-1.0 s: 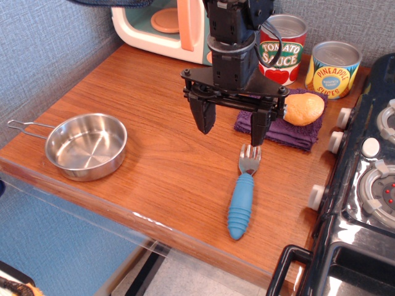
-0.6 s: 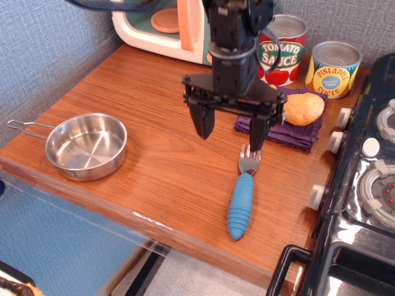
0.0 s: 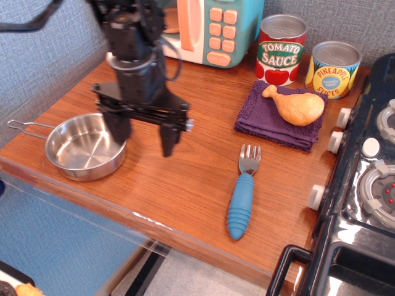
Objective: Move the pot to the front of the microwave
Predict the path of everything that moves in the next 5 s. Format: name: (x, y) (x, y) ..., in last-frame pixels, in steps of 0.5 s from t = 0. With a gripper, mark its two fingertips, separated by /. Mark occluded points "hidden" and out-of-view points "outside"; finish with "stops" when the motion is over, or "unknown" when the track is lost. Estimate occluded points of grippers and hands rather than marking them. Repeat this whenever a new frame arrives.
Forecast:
small steel pot with wire handle: (85, 146) (85, 146) (85, 146) (85, 146) (93, 139) (110, 119) (125, 107) (141, 96) (157, 85) (155, 88) (154, 89)
black robot gripper: (120, 144)/(167, 156) (109, 150)/(152, 162) (99, 160)/(140, 172) (110, 162)/(128, 170) (122, 154)/(132, 159) (142, 131)/(151, 135) (155, 118)/(164, 122) (167, 107)/(175, 111) (178, 96)/(186, 99) (169, 96)/(184, 101) (161, 87)/(192, 97)

